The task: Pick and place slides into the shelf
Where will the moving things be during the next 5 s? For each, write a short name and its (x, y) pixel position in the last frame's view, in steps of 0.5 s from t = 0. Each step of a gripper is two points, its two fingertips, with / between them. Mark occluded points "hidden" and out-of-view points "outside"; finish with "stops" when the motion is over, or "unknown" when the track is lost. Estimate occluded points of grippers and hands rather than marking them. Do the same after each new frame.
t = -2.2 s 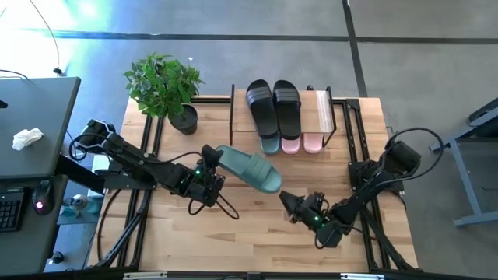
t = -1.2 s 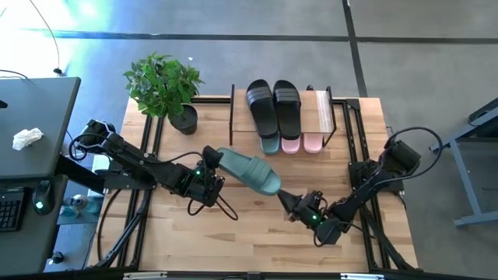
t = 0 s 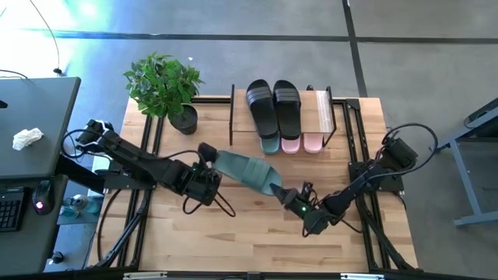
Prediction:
teal slide sandal: (247, 172) (252, 201) (265, 209) (283, 215) (272, 196) (263, 184) (261, 174) (260, 174) (261, 176) (259, 176) (251, 174)
robot's left gripper: (219, 155)/(216, 167) (208, 179)/(201, 193) (209, 200)/(202, 211) (224, 193)/(219, 205) (227, 191)/(224, 198) (235, 184)/(230, 185) (235, 197)/(230, 196) (239, 201)/(234, 200) (242, 200)/(239, 200) (241, 200)/(240, 200) (234, 199)/(233, 200)
robot's right gripper: (271, 185)/(271, 185) (276, 204)/(276, 204) (291, 201)/(291, 200) (304, 201)/(304, 201) (289, 176)/(289, 176) (280, 164)/(280, 164) (281, 155)/(281, 155) (279, 154)/(279, 154) (280, 155)/(280, 155) (279, 154)/(279, 154) (294, 150)/(295, 148)

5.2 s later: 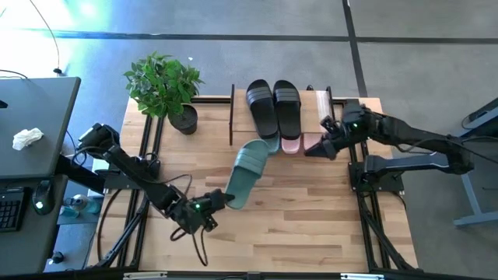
teal slide sandal: (248, 173) (248, 170) (246, 156) (246, 144) (246, 136) stops
robot's left gripper: (234, 197)/(232, 198) (243, 196)/(241, 197) (245, 176)/(244, 177) (246, 163)/(244, 164) (244, 152)/(242, 154) (247, 149)/(246, 150) (250, 149)/(244, 155) (253, 154)/(243, 163) (227, 173)/(223, 181) (228, 178)/(228, 179) (238, 169)/(238, 169)
robot's right gripper: (304, 154)/(305, 152) (311, 166)/(311, 164) (312, 170)/(312, 167) (312, 170)/(312, 167) (311, 168)/(312, 165) (311, 168)/(312, 164) (311, 167)/(311, 164) (311, 167)/(311, 164) (311, 164)/(313, 160) (295, 175)/(295, 175) (280, 178)/(280, 178)

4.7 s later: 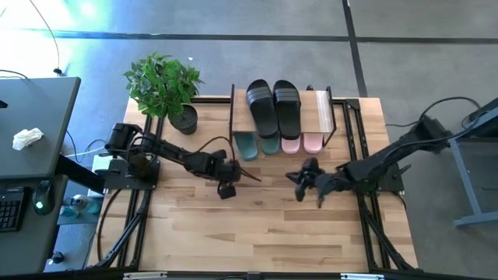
robot's left gripper: (230, 176)/(230, 176) (237, 164)/(237, 164) (240, 161)/(240, 161) (241, 159)/(241, 159) (239, 159)/(239, 159) (238, 156)/(238, 156) (241, 156)/(241, 156) (239, 157)/(239, 157) (240, 157)/(240, 157) (241, 156)/(241, 156) (243, 153)/(243, 153)
robot's right gripper: (287, 175)/(287, 175) (278, 179)/(278, 179) (277, 180)/(277, 180) (275, 179)/(275, 179) (255, 167)/(255, 167) (253, 155)/(253, 155) (253, 159)/(253, 159) (252, 158)/(252, 158) (255, 151)/(255, 151) (252, 156)/(252, 156) (250, 157)/(250, 157)

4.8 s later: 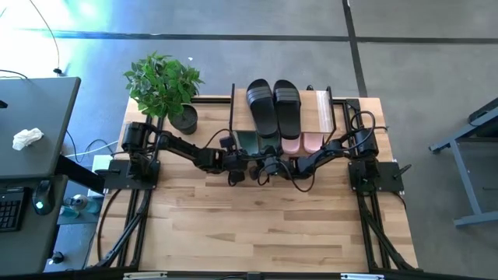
robot's left gripper: (241, 154)/(241, 154) (240, 154)/(240, 154) (240, 164)/(240, 164) (249, 161)/(249, 161) (248, 158)/(248, 158) (254, 180)/(254, 180) (243, 197)/(243, 197) (226, 147)/(226, 147) (178, 114)/(178, 114) (160, 114)/(160, 114) (142, 114)/(142, 114)
robot's right gripper: (252, 156)/(252, 156) (250, 157)/(250, 157) (250, 164)/(250, 164) (274, 171)/(274, 171) (281, 176)/(281, 176) (293, 186)/(293, 186) (287, 209)/(287, 209) (284, 146)/(284, 146) (353, 111)/(353, 111) (371, 112)/(371, 112) (379, 114)/(379, 114)

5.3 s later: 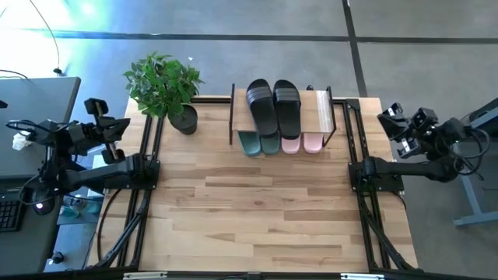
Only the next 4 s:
robot's left gripper: (135, 118)/(135, 118) (159, 125)/(159, 125) (182, 132)/(182, 132) (188, 136)/(188, 136) (196, 146)/(196, 146) stops
robot's right gripper: (376, 116)/(376, 116) (351, 126)/(351, 126) (329, 137)/(329, 137) (321, 142)/(321, 142) (315, 149)/(315, 149) stops

